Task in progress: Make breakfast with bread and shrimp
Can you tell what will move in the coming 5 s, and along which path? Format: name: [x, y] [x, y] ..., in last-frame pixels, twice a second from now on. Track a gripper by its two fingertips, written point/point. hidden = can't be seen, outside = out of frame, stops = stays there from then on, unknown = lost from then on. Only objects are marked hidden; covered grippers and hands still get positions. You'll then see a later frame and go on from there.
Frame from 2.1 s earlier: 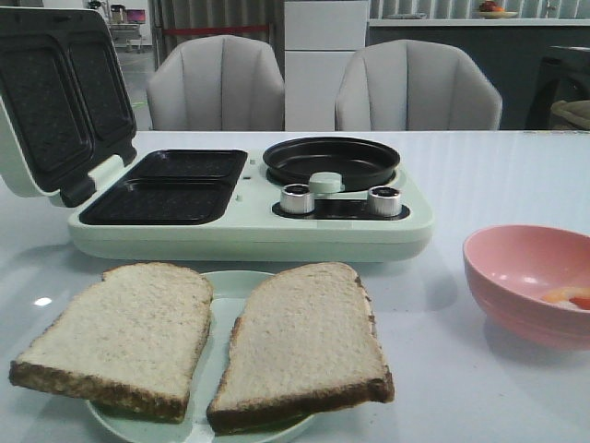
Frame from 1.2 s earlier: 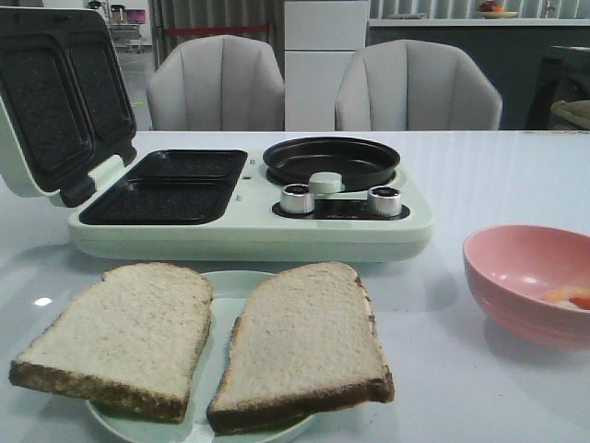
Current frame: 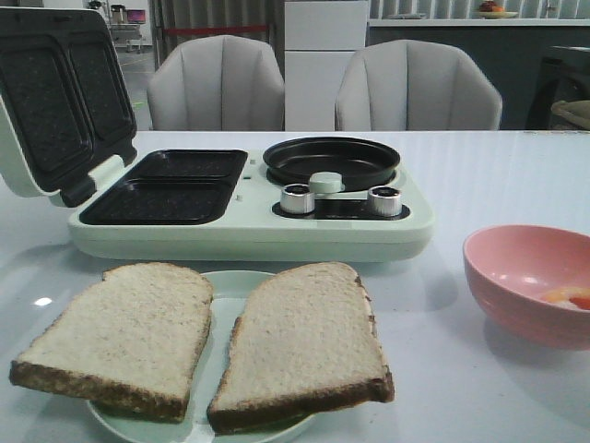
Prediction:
bread slice: [122, 339] [122, 339] [122, 339] [122, 339] [122, 339] [122, 339] [125, 337] [128, 327] [132, 240] [156, 141] [188, 68]
robot's left gripper: outside outside outside outside outside outside [76, 279]/[62, 375] [79, 307]/[71, 358] [49, 248]/[48, 275] outside outside

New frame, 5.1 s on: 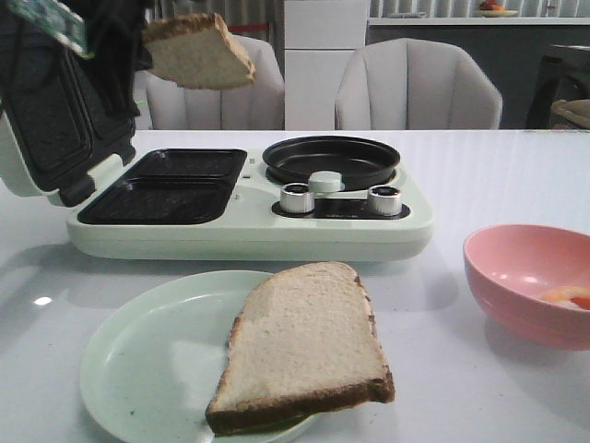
bread slice: [195, 52] [226, 120] [195, 130] [192, 149] [190, 160] stops
robot's left gripper: outside/[121, 13] [171, 79]/[176, 93] [141, 80]/[146, 95] [133, 62]/[149, 107] [121, 93]/[141, 136] [30, 14]/[80, 45] outside outside stops
robot's right gripper: outside outside outside outside outside outside outside outside outside [425, 313]/[498, 348] [327, 325]/[391, 352]

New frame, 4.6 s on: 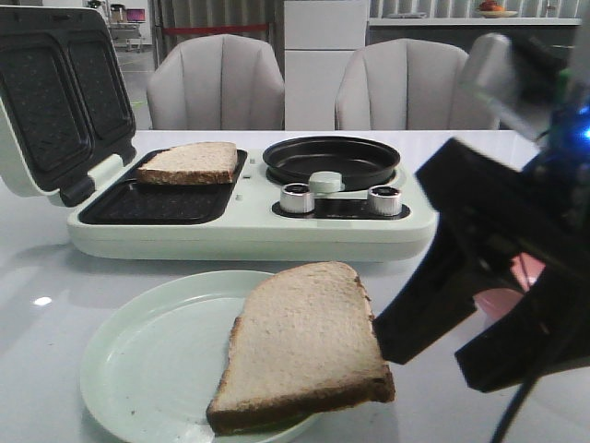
bread slice: [302, 349] [302, 349] [293, 352] [284, 355] [274, 355] [265, 266] [256, 177] [227, 121] [157, 151] [145, 186] [145, 186]
robot's right gripper: [390, 338]/[463, 370] [317, 322]/[379, 349] [330, 329]/[359, 341] [333, 334]/[363, 346] [319, 370]/[381, 393] [327, 339]/[356, 350] [309, 204]/[336, 219] [268, 97]/[290, 115] [184, 142]/[204, 155] [186, 146]/[231, 174] [296, 53]/[355, 64]

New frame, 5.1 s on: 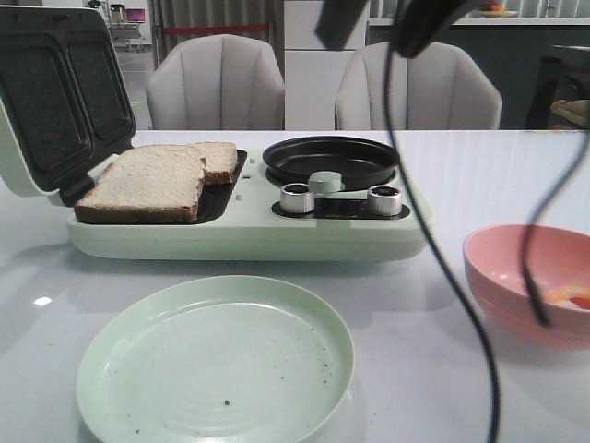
mint green sandwich maker lid: [57, 103] [57, 103] [57, 103] [57, 103] [57, 103] [57, 103] [57, 103] [78, 101] [135, 133] [161, 152] [161, 152]
robot's left gripper: outside outside outside outside outside outside outside outside [56, 12]/[66, 7] [123, 65]/[134, 63] outside
robot's right gripper: [325, 36]/[387, 45] [583, 28]/outside outside outside stops

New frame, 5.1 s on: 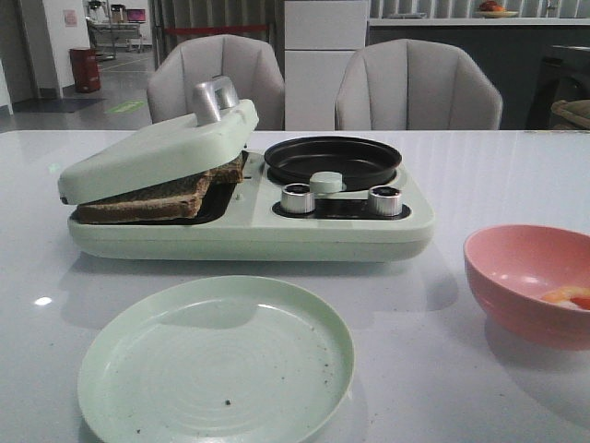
pink bowl: [540, 285] [540, 285] [540, 285] [540, 285] [537, 282] [527, 254] [541, 182] [520, 50] [452, 30] [367, 30] [345, 16]
shrimp: [572, 298] [572, 298] [572, 298] [572, 298] [567, 295] [554, 268] [575, 199] [543, 76] [459, 62] [372, 66] [347, 49]
robot's right gripper: outside outside outside outside [584, 262]/outside outside outside outside outside outside outside

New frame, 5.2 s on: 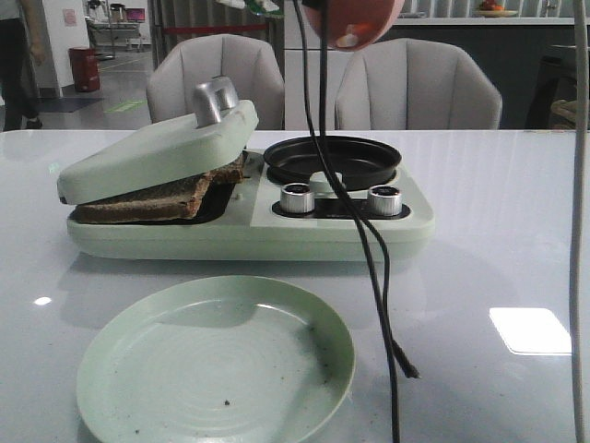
pink bowl: [352, 7] [352, 49] [350, 28] [350, 14] [351, 31] [343, 54] [330, 49] [336, 41] [379, 48] [452, 128] [525, 208]
shrimp: [353, 36] [353, 91] [347, 65] [346, 50] [350, 70] [344, 97] [320, 118] [301, 165] stops
robot's right gripper: outside outside outside outside outside [347, 1]/outside [322, 20]/[325, 0] outside outside outside outside

